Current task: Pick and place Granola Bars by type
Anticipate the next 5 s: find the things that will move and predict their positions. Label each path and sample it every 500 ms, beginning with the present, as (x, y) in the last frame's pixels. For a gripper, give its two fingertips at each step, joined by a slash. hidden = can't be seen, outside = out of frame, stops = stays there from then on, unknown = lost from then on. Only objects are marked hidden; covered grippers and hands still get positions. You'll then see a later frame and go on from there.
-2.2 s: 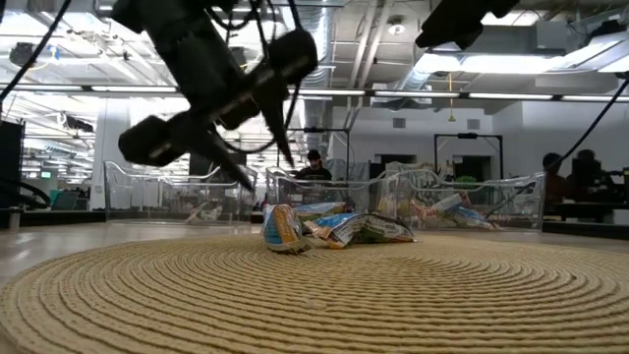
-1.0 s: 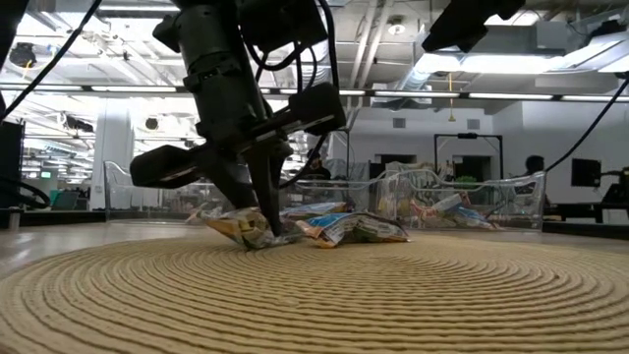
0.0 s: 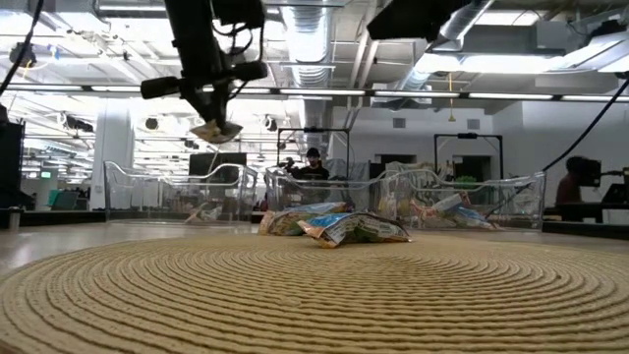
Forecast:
orange and blue granola bar packet: (216, 132) (195, 150) (174, 213) stops
orange and blue granola bar packet: (303, 218) (303, 218) (303, 218) (303, 218) (303, 218) (303, 218) (299, 219) (312, 203) (281, 147) (200, 139) (193, 209)
robot's left gripper: (219, 135)/(221, 134) (195, 145)/(200, 145) (212, 144)/(224, 140) (289, 104)/(296, 94) (320, 172)/(324, 165) (308, 212)/(307, 215) (298, 232)/(296, 236) (303, 226)/(304, 226) (289, 150)/(290, 150) (201, 145)/(202, 145) (194, 165)/(201, 165)
robot's right gripper: (369, 29)/(371, 35) (370, 50)/(374, 55) (369, 47)/(373, 52) (373, 25)/(374, 34) (406, 22)/(402, 36) (450, 73)/(447, 86) (450, 75)/(447, 88) (438, 64)/(435, 78) (389, 27)/(386, 40) (377, 42)/(377, 52) (376, 51)/(377, 60)

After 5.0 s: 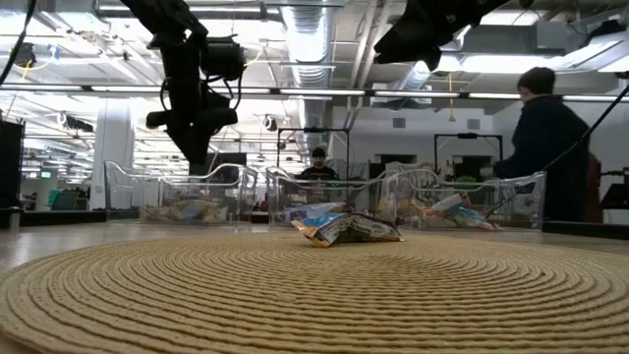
orange and blue granola bar packet: (347, 229) (347, 229) (347, 229) (347, 229) (347, 229) (348, 218) (349, 207) (292, 134) (229, 129) (210, 149) (201, 170)
robot's left gripper: (194, 165)/(201, 165) (257, 135)/(263, 129) (282, 85)/(291, 70) (330, 144)/(350, 125) (342, 203)/(363, 199) (328, 240)/(347, 241) (340, 232)/(343, 232) (294, 134)/(295, 134) (224, 129)/(225, 130) (191, 159)/(193, 160) (185, 160)/(193, 165)
robot's right gripper: (376, 51)/(377, 60) (376, 48)/(377, 58) (400, 53)/(398, 63) (449, 42)/(441, 55) (461, 47)/(451, 59) (462, 48)/(452, 61) (462, 48)/(452, 61) (421, 17)/(414, 30) (394, 37)/(392, 46) (392, 46)/(392, 55) (392, 49)/(392, 57)

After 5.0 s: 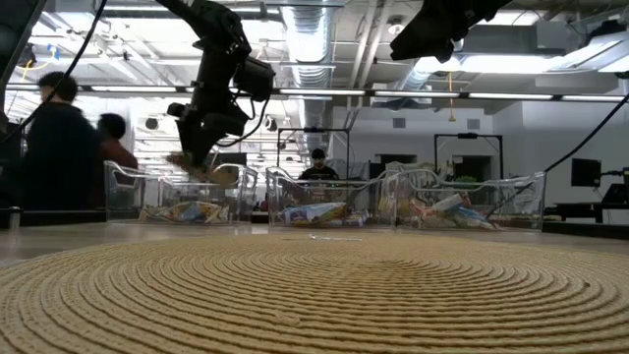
orange and blue granola bar packet: (201, 170) (200, 197) (199, 213) stops
robot's left gripper: (185, 160)/(193, 165) (193, 152)/(202, 156) (221, 100)/(230, 97) (217, 59)/(221, 47) (210, 61)/(214, 49) (207, 63)/(210, 52) (208, 62)/(211, 50) (207, 63)/(211, 49) (205, 51)/(202, 32) (150, 73)/(134, 49) (150, 18)/outside
robot's right gripper: (392, 49)/(392, 57) (392, 48)/(392, 57) (400, 46)/(399, 55) (437, 9)/(431, 23) (466, 4)/(454, 19) outside/(498, 6) (524, 24)/(507, 37) (520, 77)/(504, 89) stops

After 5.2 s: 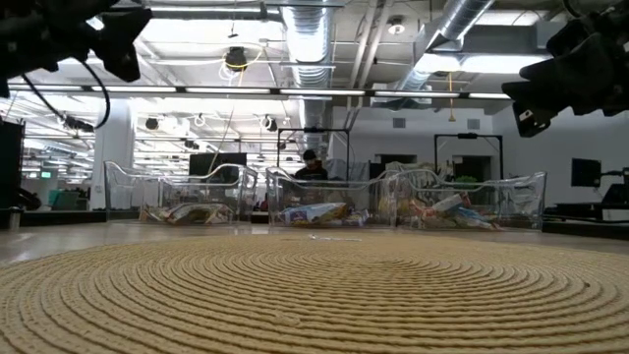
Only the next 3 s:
robot's left gripper: (150, 8)/outside (156, 64)/(136, 46) (159, 82)/(142, 64) stops

